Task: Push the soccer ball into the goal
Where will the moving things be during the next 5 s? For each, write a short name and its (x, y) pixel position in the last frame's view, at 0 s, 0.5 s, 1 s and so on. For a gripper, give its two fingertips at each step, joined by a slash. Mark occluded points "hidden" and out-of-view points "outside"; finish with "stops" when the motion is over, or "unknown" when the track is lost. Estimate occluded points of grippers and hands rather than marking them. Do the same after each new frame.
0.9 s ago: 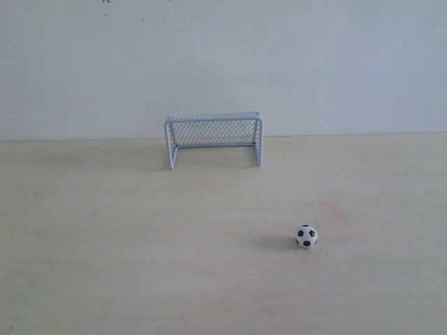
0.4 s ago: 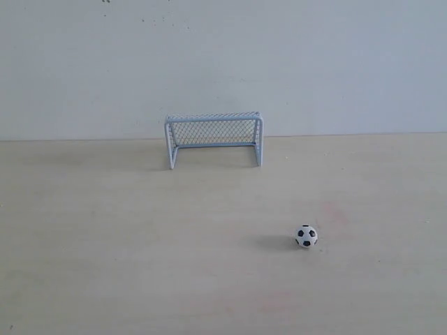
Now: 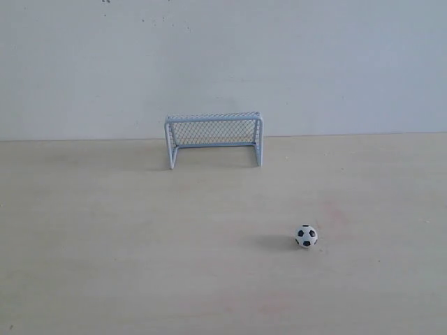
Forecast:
black and white soccer ball: (306, 236) (306, 236) (306, 236) (306, 236) (306, 236) (306, 236) hidden hidden hidden (186, 164) (190, 170)
robot's right gripper: outside outside outside (426, 164)/(426, 163) (365, 226)/(365, 225) (338, 255)/(338, 255) (322, 256)/(322, 256) (324, 262)/(324, 262) (276, 143)/(276, 143) (317, 155)/(317, 155) (314, 235)/(314, 235)

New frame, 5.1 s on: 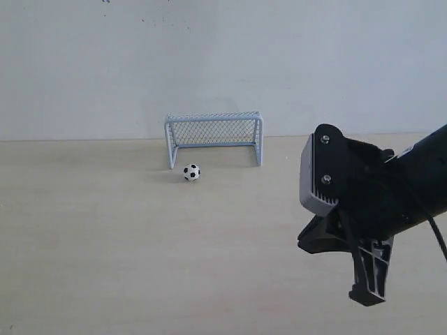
black and white soccer ball: (191, 172) (196, 186) (200, 202) (205, 222) (205, 249) (198, 292) (183, 334) hidden hidden hidden hidden
robot's right gripper: (303, 244)/(303, 244) (291, 242)/(291, 242) (292, 238)/(292, 237) (357, 189)/(357, 188) outside outside outside outside outside stops

